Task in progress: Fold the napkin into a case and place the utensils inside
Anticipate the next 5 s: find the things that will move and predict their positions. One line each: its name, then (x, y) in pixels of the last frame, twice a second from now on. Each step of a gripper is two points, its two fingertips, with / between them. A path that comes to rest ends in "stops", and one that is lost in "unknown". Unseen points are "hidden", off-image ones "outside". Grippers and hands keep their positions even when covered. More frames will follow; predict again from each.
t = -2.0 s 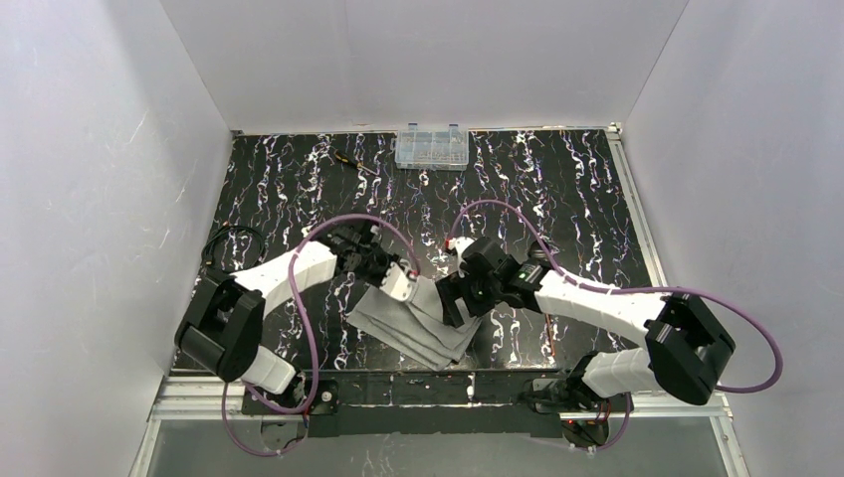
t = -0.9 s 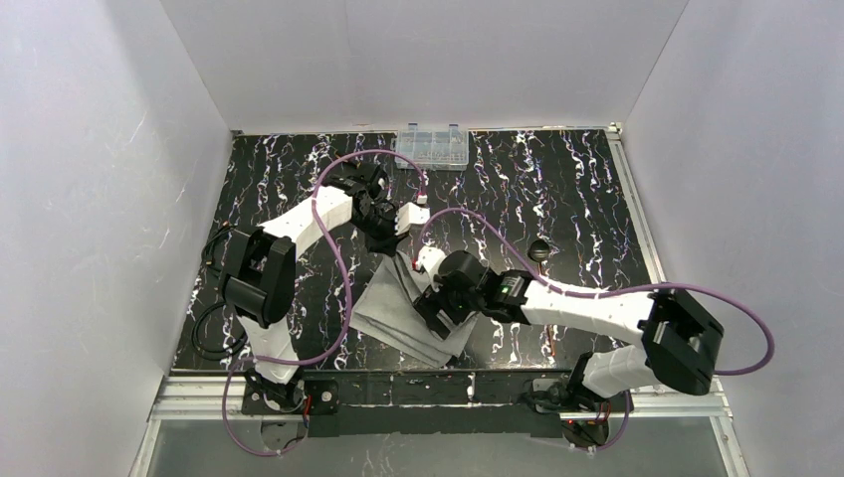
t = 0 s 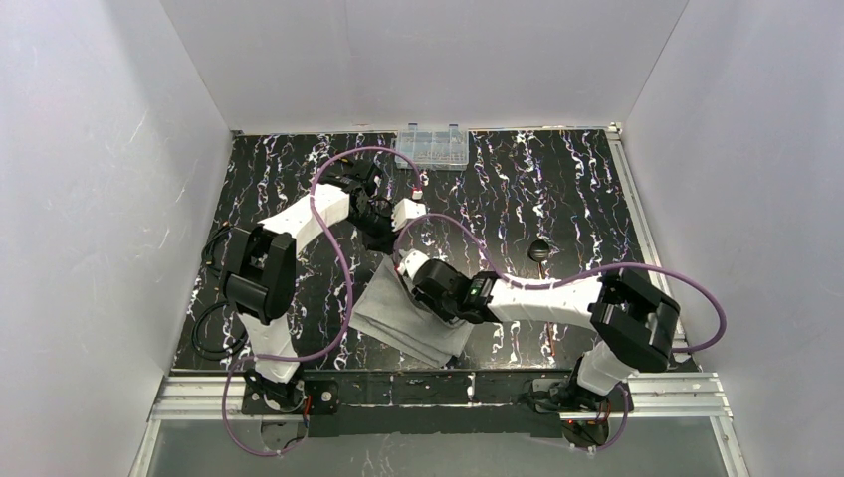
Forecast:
gray cloth napkin: (414, 315) (415, 304) (420, 296) stops
left gripper: (388, 254)/(393, 253) (397, 237)/(402, 236) (393, 229)/(402, 225) (377, 251)/(389, 244) (364, 284)/(376, 275) (356, 300)/(373, 294) (351, 308)/(372, 306) (348, 310)/(372, 310) (347, 309)/(373, 312) (349, 302)/(375, 306) (351, 293)/(378, 299)
right gripper: (422, 308)/(442, 321) (455, 289)/(465, 293) (465, 272)/(479, 269) (449, 293)/(463, 292) (436, 310)/(448, 312) (440, 298)/(452, 302) (448, 286)/(461, 289) (460, 274)/(475, 273) (469, 267)/(485, 264) (472, 269)/(488, 269) (473, 269)/(488, 272)

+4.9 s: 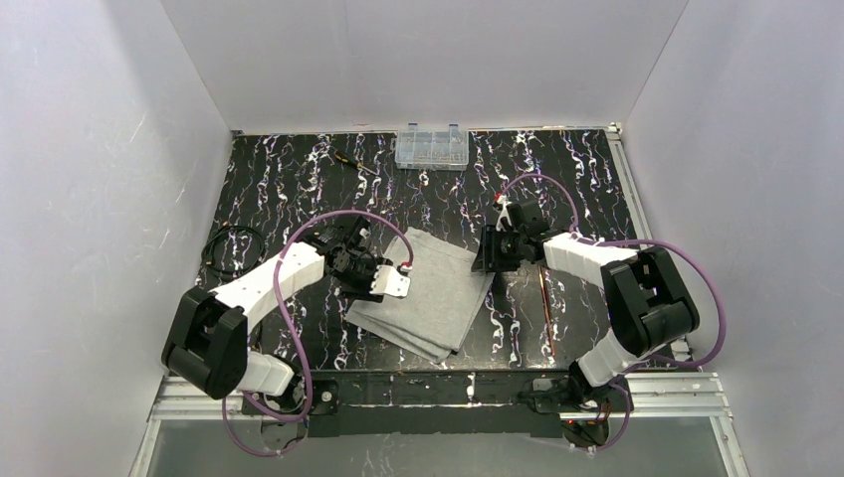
gray cloth napkin: (422, 293) (422, 293) (424, 287) (433, 259) (442, 248) (449, 266) (455, 283) (456, 286) (456, 279) (448, 238) (440, 197)
left gripper: (351, 295)/(377, 302) (351, 278)/(380, 276) (354, 260)/(382, 247) (371, 236)/(377, 201) (384, 225)/(382, 185) (391, 238)/(404, 218) (397, 251)/(422, 248) (397, 267)/(422, 261) (390, 269)/(399, 265) (362, 205)/(369, 201) (334, 140)/(338, 136)
right gripper: (473, 270)/(489, 273) (470, 264)/(481, 265) (461, 250)/(469, 252) (432, 207)/(438, 211) (430, 197)/(435, 202) (475, 241)/(480, 246) (513, 277)/(519, 282) (517, 272)/(522, 276) (523, 257)/(528, 261) (530, 220)/(534, 225) (536, 183)/(540, 189)

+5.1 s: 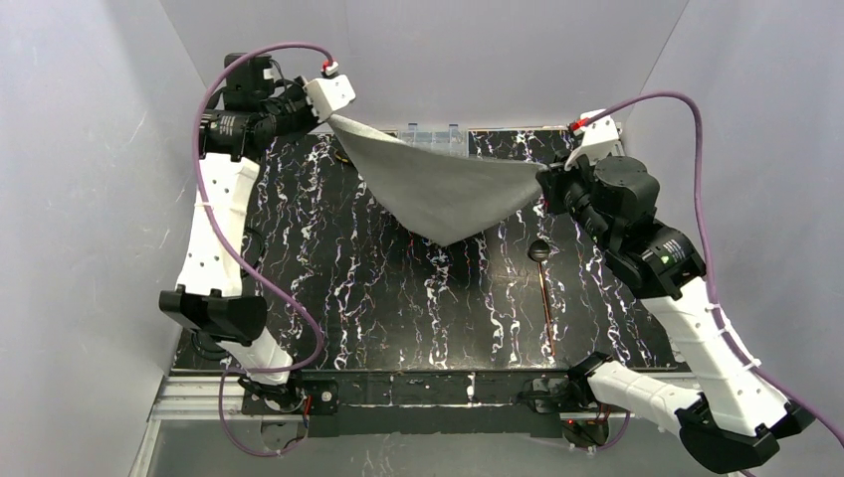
gray cloth napkin: (438, 186) (425, 170) (426, 128) (420, 170) (418, 217) (417, 259) (417, 285) (416, 282) stops
left gripper: (326, 123)/(330, 119) (319, 103)/(323, 97) (320, 68)/(324, 63) (322, 194)/(326, 188) (322, 226)/(337, 213) (321, 253)/(347, 234) (322, 269)/(355, 245) (325, 265)/(359, 243) (328, 262)/(364, 240) (331, 290)/(357, 257) (332, 351)/(340, 297)
right gripper: (538, 173)/(542, 179) (531, 117)/(532, 125) (534, 50)/(536, 58) (522, 157)/(526, 163) (507, 195)/(518, 198) (494, 229)/(512, 227) (484, 247)/(507, 243) (480, 236)/(504, 234) (476, 226)/(502, 225) (476, 246)/(502, 246) (481, 301)/(505, 300)

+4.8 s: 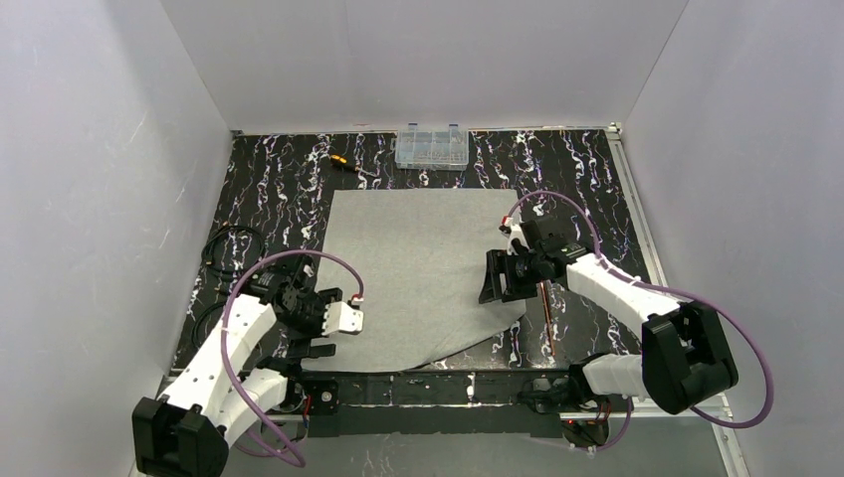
gray cloth napkin: (415, 278) (415, 278) (415, 273) (414, 253) (415, 251) (415, 249) (415, 249) (415, 249) (414, 246) (415, 240) (419, 236)
left gripper: (332, 350)/(339, 295) (332, 353)/(343, 300) (330, 347)/(348, 303) (325, 323)/(347, 306) (320, 302)/(342, 277) (315, 283)/(338, 252) (311, 288)/(333, 257) (309, 283)/(321, 268) (304, 264)/(311, 258) (303, 232)/(310, 228) (316, 210)/(322, 206)
right gripper: (481, 302)/(508, 300) (480, 300)/(500, 299) (482, 284)/(489, 285) (481, 209)/(485, 213) (481, 213)/(485, 217) (481, 216)/(485, 220) (480, 218)/(484, 222) (479, 219)/(484, 223) (485, 213)/(489, 217) (499, 205)/(503, 209) (513, 200)/(517, 205)

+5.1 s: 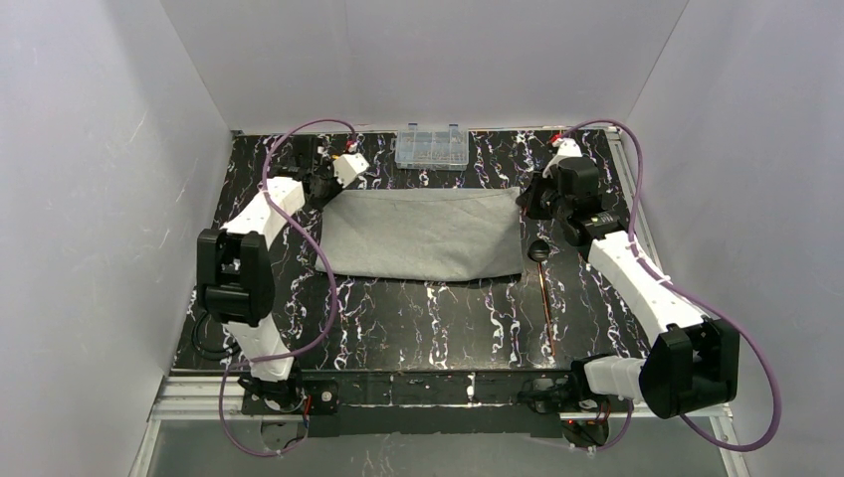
left gripper: (320, 206)/(327, 202) (326, 207)/(333, 203) (334, 213)/(340, 209) (340, 214)/(347, 210) (337, 205)/(344, 201) (336, 202)/(343, 198) (337, 202)/(344, 198) (338, 200)/(344, 196) (338, 203)/(344, 199) (336, 205)/(343, 201) (342, 208)/(348, 204)
right gripper: (517, 199)/(521, 204) (516, 204)/(520, 209) (515, 208)/(520, 212) (515, 207)/(520, 211) (518, 196)/(522, 201) (518, 192)/(522, 197) (518, 187)/(522, 192) (513, 194)/(517, 200) (513, 179)/(517, 184) (511, 174)/(515, 179) (511, 181)/(515, 186)

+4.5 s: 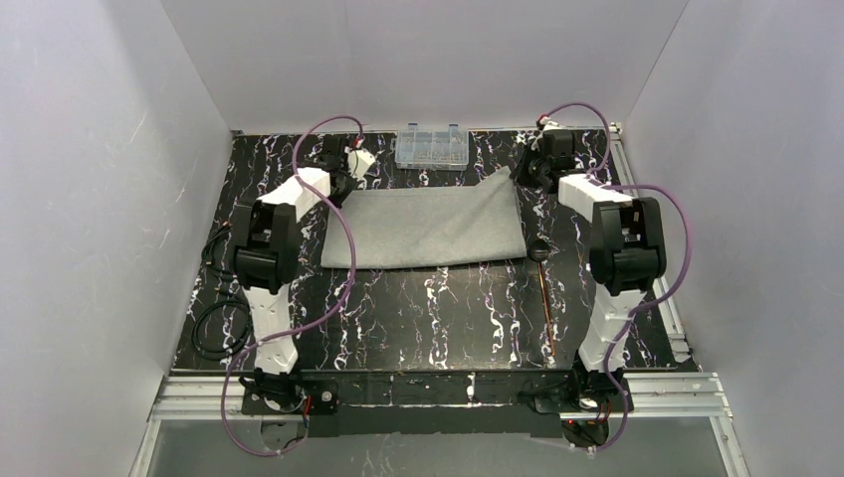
left gripper: (336, 206)/(343, 202) (342, 208)/(349, 204) (348, 211)/(355, 207) (350, 211)/(357, 207) (348, 212)/(356, 207) (361, 221)/(371, 217) (365, 244)/(376, 238) (367, 248)/(378, 244) (368, 260)/(378, 258) (374, 267)/(383, 266) (393, 263)/(402, 261)
right gripper: (510, 174)/(514, 179) (511, 182)/(515, 187) (511, 189)/(516, 194) (514, 191)/(520, 196) (513, 188)/(523, 192) (504, 182)/(518, 187) (481, 197)/(497, 203) (454, 215)/(471, 220) (428, 243)/(442, 246) (412, 264)/(424, 265) (413, 268)/(424, 269)

